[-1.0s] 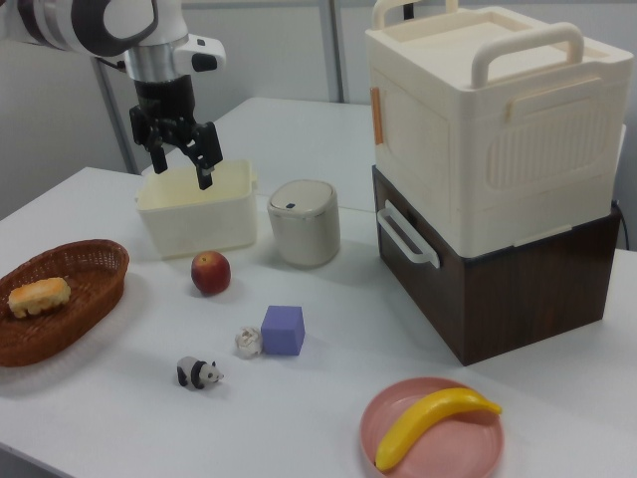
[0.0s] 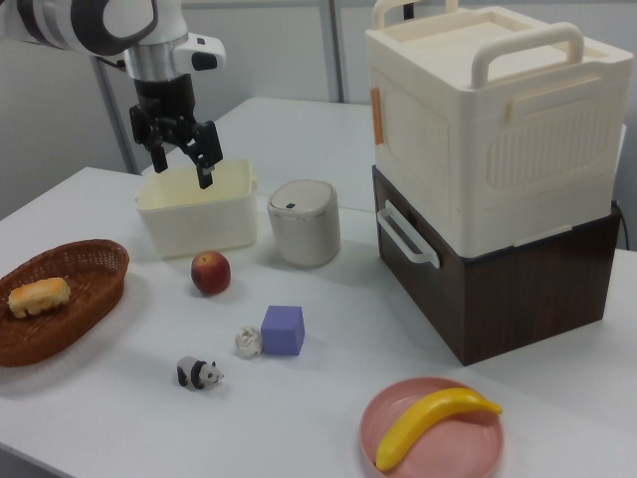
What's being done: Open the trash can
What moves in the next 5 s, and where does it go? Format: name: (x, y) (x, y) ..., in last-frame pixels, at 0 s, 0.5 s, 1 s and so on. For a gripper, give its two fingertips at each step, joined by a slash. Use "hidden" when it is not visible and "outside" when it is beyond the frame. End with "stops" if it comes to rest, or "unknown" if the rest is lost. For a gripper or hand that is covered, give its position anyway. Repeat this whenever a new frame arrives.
gripper: (208, 186)/(167, 173) (213, 187)/(172, 173) (213, 188)/(172, 175) (208, 191)/(180, 182) (205, 181)/(205, 181) (249, 172)/(249, 172) (278, 176)/(278, 176) (290, 183)/(290, 183) (294, 193)/(294, 193) (291, 198)/(291, 198) (291, 200)/(291, 200)

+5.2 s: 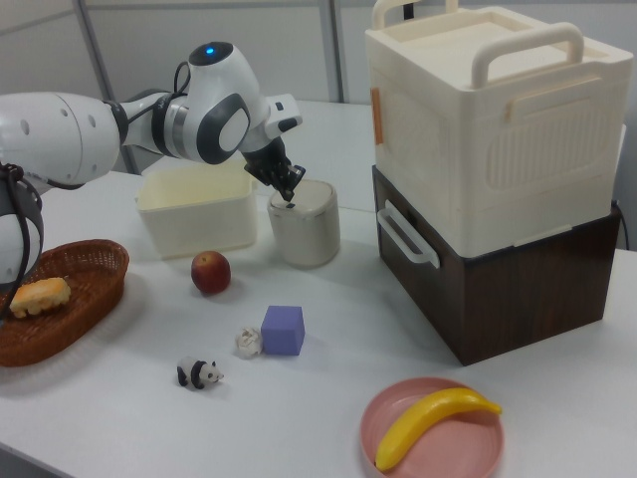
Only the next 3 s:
small beige trash can: (304, 223) (304, 223) (304, 220) (305, 214) stops
gripper: (292, 199)/(292, 199) (296, 204)/(296, 204) (298, 205)/(297, 205) (297, 205)/(296, 205) (284, 159)/(284, 159) (239, 165)/(235, 164) (221, 178)/(183, 168)

